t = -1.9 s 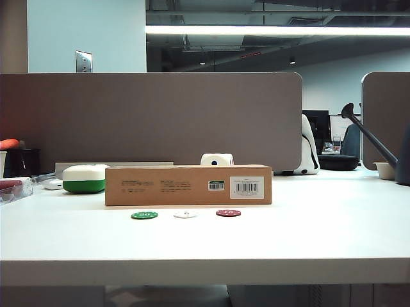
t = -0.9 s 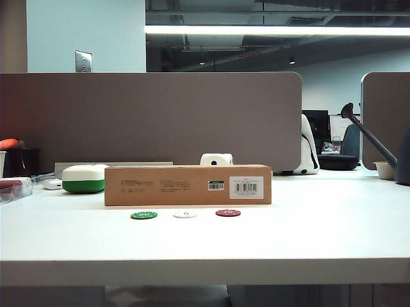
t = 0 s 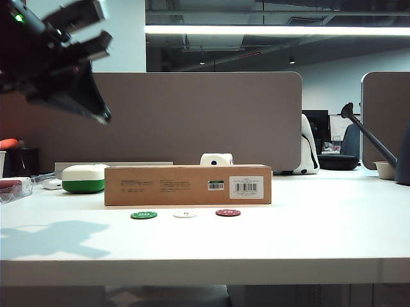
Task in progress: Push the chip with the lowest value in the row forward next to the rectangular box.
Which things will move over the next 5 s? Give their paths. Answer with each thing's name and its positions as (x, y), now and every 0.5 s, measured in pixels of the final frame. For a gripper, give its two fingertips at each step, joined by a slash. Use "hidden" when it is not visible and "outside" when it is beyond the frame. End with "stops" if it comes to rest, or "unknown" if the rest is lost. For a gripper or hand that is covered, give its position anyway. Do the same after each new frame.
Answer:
robot's left gripper: (107, 118)/(107, 118) (114, 132)/(114, 132) stops
robot's right gripper: outside outside outside (319, 62)/(319, 62) (185, 176)/(185, 176) (179, 206)/(179, 206) (180, 213)/(180, 213) (179, 218)/(179, 218) (173, 215)/(173, 215) (181, 215)/(181, 215) (184, 214)/(184, 214)

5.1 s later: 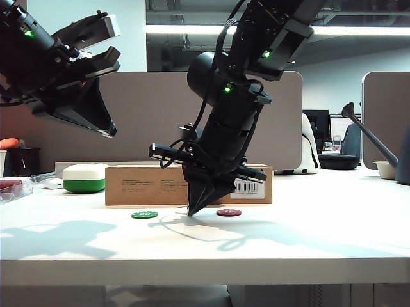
robot's left gripper: (113, 131)/(113, 131) (114, 131)/(114, 131) (114, 131)/(114, 131) (113, 131)/(113, 131) (114, 131)/(114, 131) (113, 131)/(113, 131) (114, 131)/(114, 131) (109, 108)/(109, 108) (73, 1)/(73, 1) outside outside
robot's right gripper: (182, 214)/(182, 214) (178, 214)/(178, 214) (185, 212)/(185, 212) (186, 211)/(186, 211) (181, 210)/(181, 210) (189, 192)/(189, 192) (208, 154)/(208, 154) (248, 4)/(248, 4) outside stops

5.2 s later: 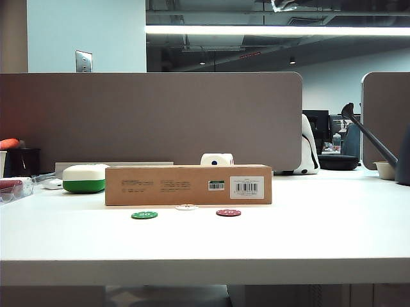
robot's right gripper: outside outside outside outside outside outside outside outside outside (368, 29)/(368, 29) outside

